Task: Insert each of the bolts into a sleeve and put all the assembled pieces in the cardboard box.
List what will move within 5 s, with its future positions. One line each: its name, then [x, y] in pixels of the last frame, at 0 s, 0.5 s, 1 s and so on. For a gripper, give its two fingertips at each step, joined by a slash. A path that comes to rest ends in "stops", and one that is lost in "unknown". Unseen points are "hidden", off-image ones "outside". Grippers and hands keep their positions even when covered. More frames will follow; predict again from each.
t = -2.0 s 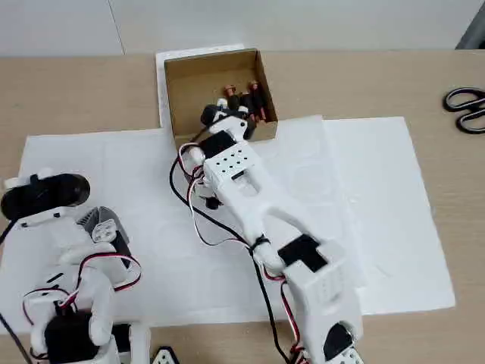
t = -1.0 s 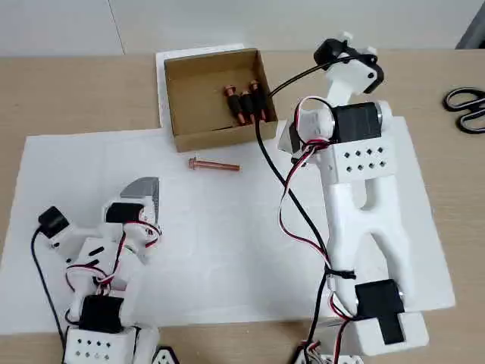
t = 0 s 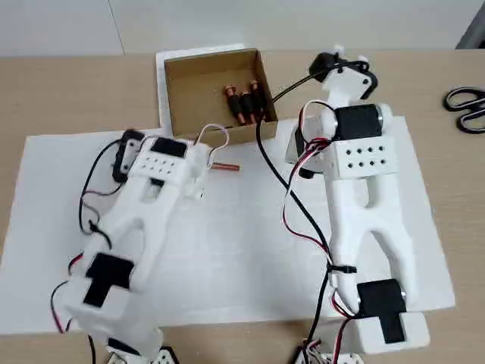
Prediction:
copper bolt: [214, 165] [214, 165] [214, 165] [209, 161] [203, 155] [199, 151] hidden [229, 123] [255, 123] [264, 123] [270, 134]
black sleeve: [307, 171] [306, 164] [306, 158] [310, 151] [315, 143] [315, 138] [291, 151] [271, 181] [284, 181] [277, 178] hidden
left gripper: [189, 174]/[194, 153] [192, 172]/[195, 156] [194, 170]/[197, 159] [190, 162]/[193, 153] [184, 154]/[189, 145] [183, 140]/[189, 132] [200, 113]/[210, 108] [223, 125]/[240, 121] [249, 128]/[267, 124] [257, 126]/[278, 123] [262, 135]/[284, 133]
right gripper: [299, 166]/[314, 168] [299, 161]/[314, 162] [298, 155]/[313, 157] [302, 148]/[317, 150] [307, 141]/[323, 142] [307, 138]/[323, 139] [283, 159]/[299, 155] [263, 188]/[279, 181] [274, 184]/[293, 174] [269, 184]/[284, 168] [270, 184]/[285, 168]

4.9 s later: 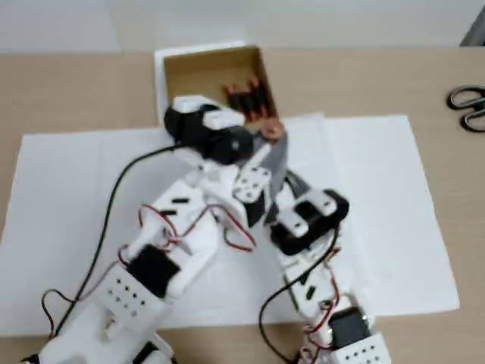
copper bolt: [271, 134] [266, 133] [271, 150] [274, 164] [275, 168] [286, 162] hidden hidden hidden hidden hidden
black sleeve: hidden [277, 179] [276, 176] [275, 175] [275, 177] [286, 171] hidden hidden hidden hidden hidden
left gripper: [264, 136]/[285, 133] [258, 134]/[280, 132] [260, 148]/[287, 149] [262, 158]/[293, 163] [255, 146]/[285, 155] [233, 119]/[259, 124] [234, 154]/[253, 158] [234, 188]/[247, 192] [235, 216]/[242, 219] [238, 218]/[245, 221] [241, 219]/[248, 222]
right gripper: [270, 184]/[285, 168] [269, 183]/[284, 168] [269, 183]/[285, 168] [269, 184]/[285, 169] [269, 182]/[286, 167] [273, 167]/[291, 156] [252, 143]/[268, 134] [230, 119]/[245, 112] [213, 100]/[227, 95] [213, 103]/[228, 98] [213, 106]/[228, 100]

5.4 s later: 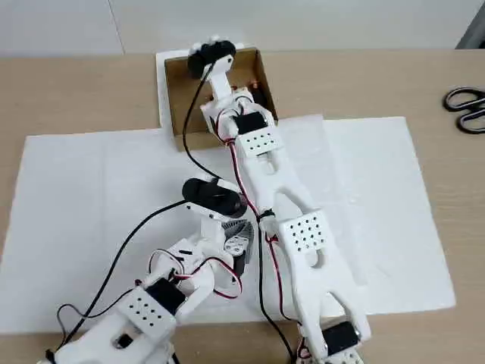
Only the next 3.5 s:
left gripper: [244, 220]/[251, 223] [223, 217]/[231, 219] [203, 214]/[210, 216] [189, 214]/[196, 216] [199, 228]/[206, 231] stops
right gripper: [213, 108]/[229, 102] [240, 145]/[256, 139] [268, 181]/[283, 176] [293, 213]/[307, 209] [308, 231]/[316, 228] stops

